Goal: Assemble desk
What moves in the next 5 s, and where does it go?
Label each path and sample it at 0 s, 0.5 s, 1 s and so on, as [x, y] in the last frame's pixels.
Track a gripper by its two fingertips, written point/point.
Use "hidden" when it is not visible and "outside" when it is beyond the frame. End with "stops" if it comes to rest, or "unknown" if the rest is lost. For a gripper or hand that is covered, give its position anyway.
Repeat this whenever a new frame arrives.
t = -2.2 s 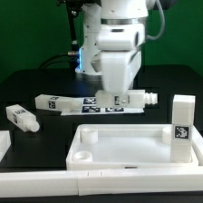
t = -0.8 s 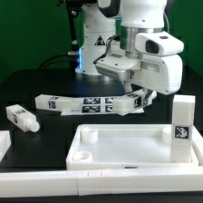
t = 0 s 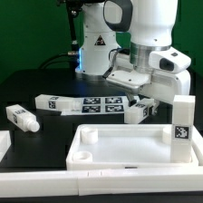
gripper: [148, 113]/[137, 109] [148, 110]/[131, 98] [139, 112]/[134, 98] [127, 106]/[144, 97] [124, 103]/[150, 99] [128, 103]/[157, 106] [124, 103]/[149, 108] [125, 103]/[151, 106] [119, 103]/[143, 107] [117, 107]/[141, 112] [125, 110]/[140, 113]

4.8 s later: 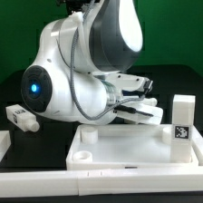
white threaded desk leg: [140, 111] [137, 102] [134, 92] [131, 82] [120, 78] [104, 90] [95, 100] [88, 108] [81, 116] [79, 121] [81, 125]
white threaded desk leg: [182, 129] [182, 129] [182, 129] [182, 129] [182, 129] [182, 129] [182, 129] [182, 129] [182, 129] [182, 127] [182, 124]
gripper: [121, 109]/[144, 114] [127, 110]/[138, 113] [118, 79]/[130, 79] [111, 67]/[125, 64] [111, 65]/[126, 61] [96, 69]/[113, 65] [80, 73]/[98, 71] [67, 81]/[85, 80] [72, 91]/[90, 90] [67, 96]/[85, 95] [70, 106]/[87, 105]

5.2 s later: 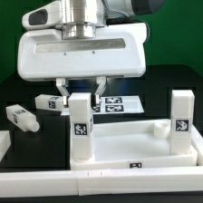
white threaded desk leg: [81, 127] [82, 127] [82, 127] [88, 129] [89, 130] [89, 131] [90, 131] [88, 131] [85, 131] [86, 132] [89, 132]
white threaded desk leg: [182, 122] [182, 122] [182, 122] [183, 119] stops
gripper: [73, 106]/[90, 106] [65, 107]/[103, 105] [68, 109]/[108, 105] [78, 108]/[96, 107] [85, 108]/[93, 112] [80, 109]/[92, 113] [70, 111]/[106, 111] [70, 113]/[112, 110] [78, 110]/[92, 112] [85, 111]/[90, 116] [74, 110]/[101, 115]

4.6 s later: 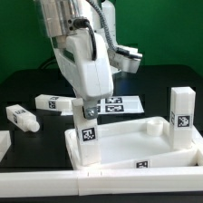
white threaded desk leg: [182, 118] [182, 118] [182, 118] [183, 119] [184, 120] [184, 121] [185, 121] [185, 121] [185, 121] [185, 123] [188, 126]
white desk top with corner sockets: [129, 145] [129, 145] [129, 145] [130, 145] [131, 145] [131, 146] [132, 146] [132, 146] [132, 146] [133, 146] [136, 146]
gripper: [85, 111]/[90, 116] [73, 111]/[104, 114] [63, 113]/[106, 106] [70, 112]/[95, 110] [69, 110]/[80, 112] [73, 108]/[76, 112] [89, 106]/[79, 111] [88, 106]/[91, 116] [77, 107]/[103, 114] [81, 111]/[100, 114] [91, 108]/[93, 114]

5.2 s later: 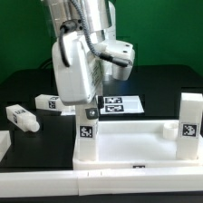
white threaded desk leg: [87, 129] [83, 129] [82, 132] [82, 132] [82, 132] [82, 132] [82, 132] [82, 132] [85, 132] [90, 132] [96, 132]
white threaded desk leg: [190, 127] [186, 128] [185, 128] [185, 128] [185, 128] [185, 128] [185, 128] [185, 128] [184, 125] [181, 119] [179, 113]
white desk top with corner sockets: [138, 146] [134, 146] [134, 149] [134, 149] [134, 149] [134, 149] [134, 149] [134, 149] [132, 147] [128, 145] [125, 142]
gripper: [97, 108]/[94, 115] [95, 108]/[88, 115] [107, 92]/[93, 105] [115, 78]/[104, 90] [133, 92]/[130, 107] [132, 98]/[129, 113] [130, 122]/[128, 139] [129, 123]/[128, 137] [129, 129]/[129, 131] [128, 127]/[128, 128] [112, 120]/[114, 121]

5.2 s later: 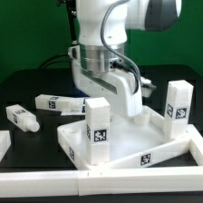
white threaded desk leg: [98, 132] [136, 127] [146, 115] [156, 102] [166, 90] [165, 96] [166, 101] [170, 105] [174, 107] stops
white threaded desk leg: [178, 110] [162, 96] hidden hidden hidden hidden [84, 103] [87, 107] [89, 109] stops
white desk top with corner sockets: [124, 141] [115, 137] [115, 133] [115, 129] [116, 125] [121, 134] [127, 142] [133, 148] [138, 151] stops
gripper: [106, 120]/[108, 121] [86, 119]/[89, 120] [75, 122]/[78, 122] [88, 123]/[90, 122] [99, 127]/[101, 126] [118, 133]/[119, 132] [130, 151]/[130, 149] [133, 157]/[133, 155] [141, 163]/[141, 161] [139, 160]/[137, 148] [131, 143]/[130, 128]

